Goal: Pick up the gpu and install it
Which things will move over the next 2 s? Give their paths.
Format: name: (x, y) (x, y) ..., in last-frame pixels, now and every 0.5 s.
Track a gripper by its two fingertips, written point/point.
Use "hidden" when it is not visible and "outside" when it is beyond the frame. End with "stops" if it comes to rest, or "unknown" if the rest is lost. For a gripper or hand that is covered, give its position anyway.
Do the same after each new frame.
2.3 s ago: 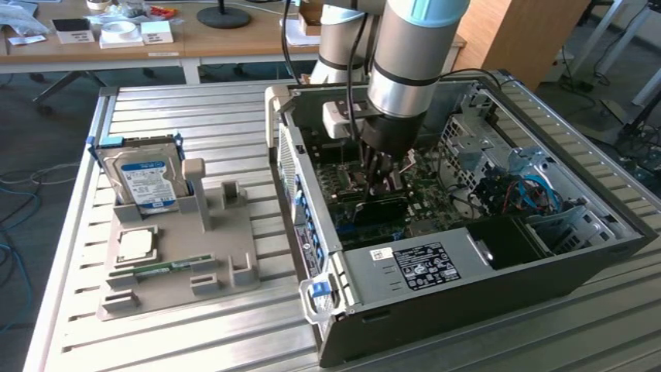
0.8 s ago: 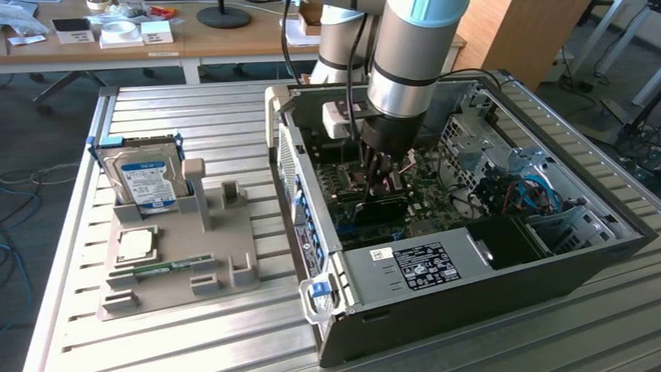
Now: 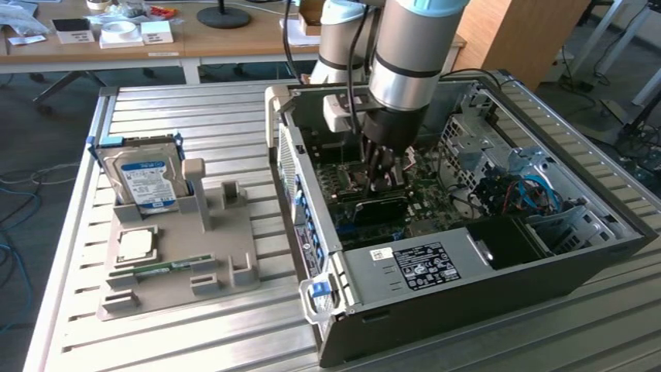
gripper: (371, 195)/(371, 196) (373, 189)/(373, 189) (375, 180)/(376, 180) (377, 174)/(377, 175) (377, 173)/(378, 173)

